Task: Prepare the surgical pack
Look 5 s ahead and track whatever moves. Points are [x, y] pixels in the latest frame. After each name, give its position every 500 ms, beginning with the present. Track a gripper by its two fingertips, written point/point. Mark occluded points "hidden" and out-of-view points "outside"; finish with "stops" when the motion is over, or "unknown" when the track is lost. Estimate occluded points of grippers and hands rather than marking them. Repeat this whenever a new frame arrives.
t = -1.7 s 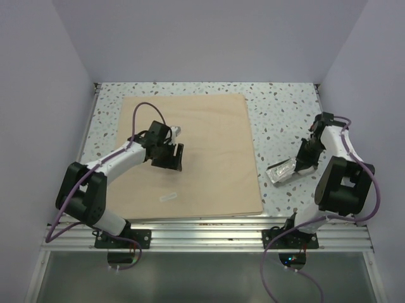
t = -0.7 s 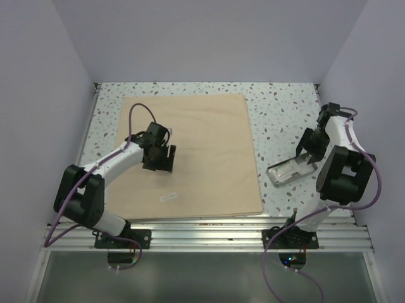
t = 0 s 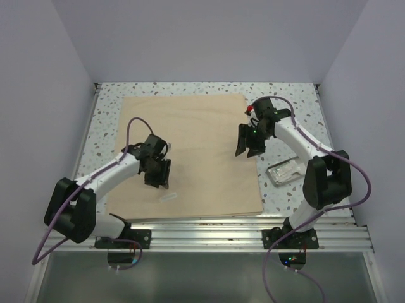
small white strip: [168, 197] [168, 197] [168, 197] [169, 198] [170, 199] [171, 199] [171, 199] [171, 199] [171, 199] [170, 199] [204, 192]
robot's left gripper: [159, 186]/[168, 187] [166, 188]/[174, 191] [170, 190]/[176, 192] [172, 194]/[174, 195] [174, 191]/[174, 191] [177, 182]/[177, 182] [159, 193]/[159, 193] [161, 200]/[161, 200] [161, 200]/[161, 200] [160, 199]/[160, 199] [163, 181]/[163, 181]
robot's right gripper: [237, 155]/[247, 156] [235, 161]/[245, 162] [234, 162]/[244, 164] [233, 162]/[243, 163] [233, 163]/[243, 165] [217, 166]/[226, 168] [181, 185]/[188, 187] [175, 195]/[181, 197] [172, 194]/[178, 197] [174, 194]/[174, 194] [197, 170]/[197, 170]

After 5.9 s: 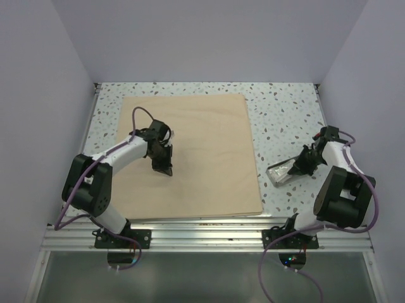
beige cloth: [184, 157] [184, 157] [185, 156] [185, 154] [186, 154] [186, 153] [186, 153] [186, 153] [186, 153] [197, 154] [203, 155]
metal tray: [291, 170] [291, 170] [291, 170] [282, 167] [256, 158] [231, 150] [210, 145] [197, 148] [192, 149] [198, 149] [202, 152]
clear plastic packet: [285, 170] [285, 170] [285, 170] [276, 168] [251, 161] [227, 154] [206, 150] [194, 152] [189, 153] [194, 153] [196, 154]
small white strip: [285, 177] [286, 174] [287, 173] [278, 170] [253, 162] [229, 154] [208, 150] [196, 151] [191, 152] [196, 153] [198, 154]
robot's left gripper: [172, 174]/[172, 174] [170, 174]/[170, 174] [170, 172]/[170, 172] [172, 166]/[172, 166] [163, 153]/[173, 153] [151, 145]/[164, 144] [142, 151]/[156, 149] [140, 155]/[154, 153] [141, 160]/[153, 158] [147, 157]/[157, 155] [160, 140]/[169, 138]
robot's right gripper: [289, 173]/[289, 173] [293, 163]/[301, 169] [300, 167]/[310, 177] [297, 174]/[299, 177] [298, 174]/[298, 174] [273, 146]/[273, 146] [209, 150]/[209, 150] [198, 148]/[205, 152] [231, 138]/[231, 138] [240, 147]/[240, 147] [243, 175]/[244, 175]

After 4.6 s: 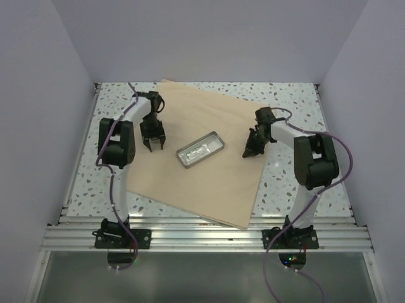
robot's left gripper: [152, 151]/[161, 149] [158, 138]/[168, 135] [142, 145]/[150, 143] [145, 158]/[150, 157] [142, 153]/[150, 151] [144, 152]/[152, 150] [140, 161]/[149, 157] [134, 166]/[143, 161] [133, 171]/[142, 166] stops
robot's right gripper: [244, 157]/[244, 157] [244, 171]/[246, 172] [241, 151]/[244, 152] [231, 156]/[234, 156] [238, 154]/[247, 154] [238, 176]/[253, 173] [207, 232]/[216, 218] [208, 250]/[213, 240] [209, 246]/[214, 237] [209, 244]/[212, 240] [210, 237]/[210, 237]

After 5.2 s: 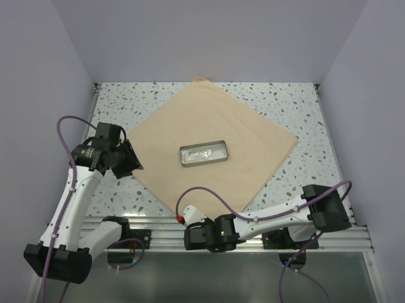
beige cloth: [204, 156] [204, 151] [204, 145] [204, 138] [203, 134] stops
robot's left gripper: [133, 173]/[142, 167] [133, 172]/[142, 167] [124, 169]/[134, 164] [128, 154]/[138, 151] [127, 155]/[137, 152] [126, 155]/[136, 152] [124, 155]/[134, 152] [122, 153]/[132, 150] [117, 152]/[127, 148] [106, 155]/[116, 149] [107, 155]/[115, 150]
robot's right gripper: [210, 236]/[210, 236] [212, 223]/[212, 223] [203, 158]/[203, 158] [202, 113]/[202, 113] [197, 113]/[197, 113] [198, 109]/[198, 109] [199, 110]/[199, 110] [200, 113]/[200, 113] [202, 112]/[202, 112] [200, 118]/[200, 118] [200, 118]/[200, 118]

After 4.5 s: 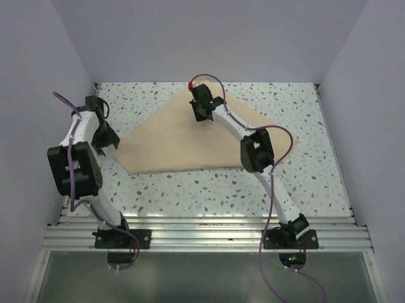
robot's left gripper: [106, 155]/[116, 149] [107, 155]/[115, 150] [106, 156]/[114, 151] [114, 151]/[114, 151] [112, 146]/[112, 146] [114, 141]/[114, 141] [119, 141]/[119, 141] [123, 140]/[123, 140] [126, 136]/[126, 136] [131, 135]/[131, 135] [139, 130]/[139, 130]
robot's right gripper: [200, 118]/[200, 118] [200, 118]/[200, 118] [199, 118]/[200, 118] [198, 118]/[200, 118] [192, 115]/[203, 113] [169, 127]/[169, 127] [176, 154]/[176, 154] [174, 162]/[174, 162] [175, 162]/[175, 162] [172, 144]/[172, 144] [173, 149]/[173, 149]

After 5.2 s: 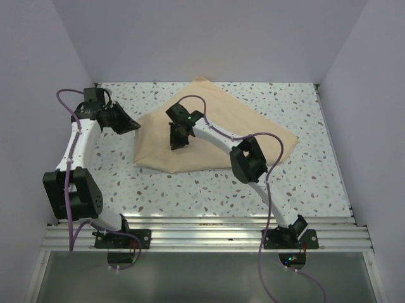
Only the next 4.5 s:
beige cloth: [209, 131] [210, 131] [211, 130] [216, 130] [222, 130] stops
robot's left gripper: [139, 126]/[139, 126] [143, 124]/[143, 124] [147, 121]/[147, 121] [159, 115]/[159, 115] [185, 110]/[185, 110] [219, 119]/[219, 119] [224, 129]/[224, 129] [226, 131]/[226, 131] [224, 131]/[231, 128] [192, 128]/[197, 125]
robot's right gripper: [173, 148]/[173, 148] [179, 125]/[179, 125] [172, 131]/[172, 131] [184, 128]/[184, 128] [215, 127]/[215, 127] [214, 130]/[214, 130] [214, 131]/[214, 131] [213, 131]/[213, 131] [214, 130]/[214, 130] [240, 110]/[240, 110]

